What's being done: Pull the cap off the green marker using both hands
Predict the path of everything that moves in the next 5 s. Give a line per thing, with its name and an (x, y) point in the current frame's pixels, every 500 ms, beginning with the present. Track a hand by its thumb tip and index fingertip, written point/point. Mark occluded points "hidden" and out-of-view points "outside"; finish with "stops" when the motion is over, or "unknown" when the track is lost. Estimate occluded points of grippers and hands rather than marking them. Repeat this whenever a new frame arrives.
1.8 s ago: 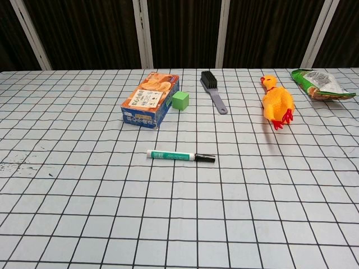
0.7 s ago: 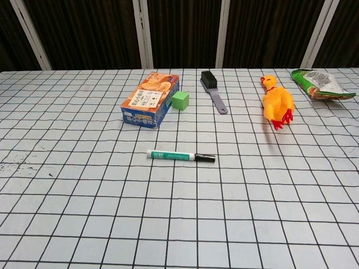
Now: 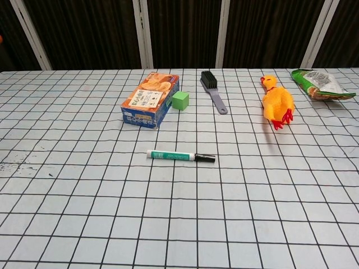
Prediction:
left robot hand: (0, 81)/(2, 40) (58, 116)/(79, 76) (100, 115)/(116, 85) (160, 134)/(171, 110) (166, 149)/(174, 130) (168, 158)/(174, 145) (169, 159)/(173, 150) (170, 159)/(175, 150) (171, 160)/(176, 150) (172, 161)/(177, 151) (171, 163)/(175, 153)

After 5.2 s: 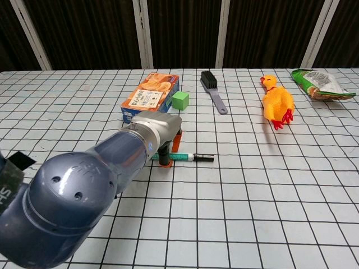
green and white marker: (172, 156) (173, 157) (169, 153) (163, 144) (168, 117) (190, 96) (206, 96) (214, 99) stops
black marker cap: (204, 158) (204, 160) (201, 157) (196, 147) (204, 118) (231, 98) (246, 96) (255, 99) stops
left robot hand: (170, 164)/(174, 154) (171, 164)/(175, 154) (168, 159)/(172, 150) (163, 150)/(166, 141) (169, 123)/(172, 112) (192, 103)/(195, 92) (208, 103)/(210, 92) (217, 106)/(218, 95) stops
right robot hand: outside outside outside outside outside (327, 120)/(311, 77) (277, 109)/(267, 78) (259, 107)/(251, 79) (254, 111)/(251, 91) (258, 111)/(256, 92) (261, 111)/(261, 94)

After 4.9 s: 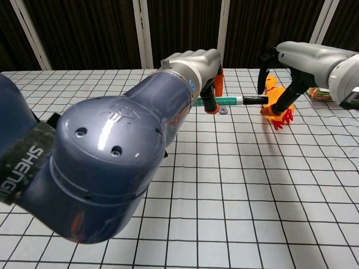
right robot hand: (261, 112)/(260, 94) (260, 110)/(262, 95) (258, 108)/(261, 94) (258, 105)/(261, 93) (257, 105)/(261, 95) (255, 105)/(260, 97) (256, 105)/(257, 94) (254, 106)/(255, 93) (253, 105)/(256, 93) (254, 105)/(256, 93) (256, 105)/(256, 93)

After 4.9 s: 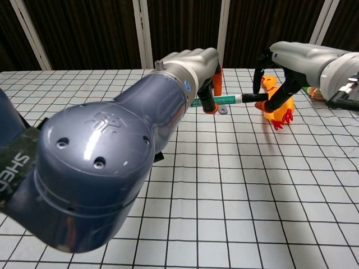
green and white marker: (214, 101) (213, 101) (212, 101) (212, 101) (212, 102) (211, 102) (189, 106) (165, 118) (162, 139) (164, 149) (164, 149)
black marker cap: (255, 98) (254, 99) (253, 101) (253, 101) (253, 101) (262, 102) (279, 115) (287, 135) (292, 148) (305, 152) (314, 152)
left robot hand: (217, 107)/(218, 96) (216, 107)/(217, 96) (215, 107)/(216, 96) (215, 108)/(216, 97) (215, 109)/(216, 98) (210, 109)/(211, 98) (187, 113)/(189, 102) (163, 123)/(167, 113) (150, 128)/(160, 101) (98, 113)/(114, 71) (50, 99)/(69, 52)
right robot hand: (256, 105)/(256, 93) (255, 105)/(256, 95) (255, 106)/(257, 97) (256, 106)/(259, 97) (256, 108)/(260, 98) (265, 108)/(269, 98) (282, 121)/(285, 112) (290, 140)/(293, 132) (293, 150)/(290, 128) outside outside

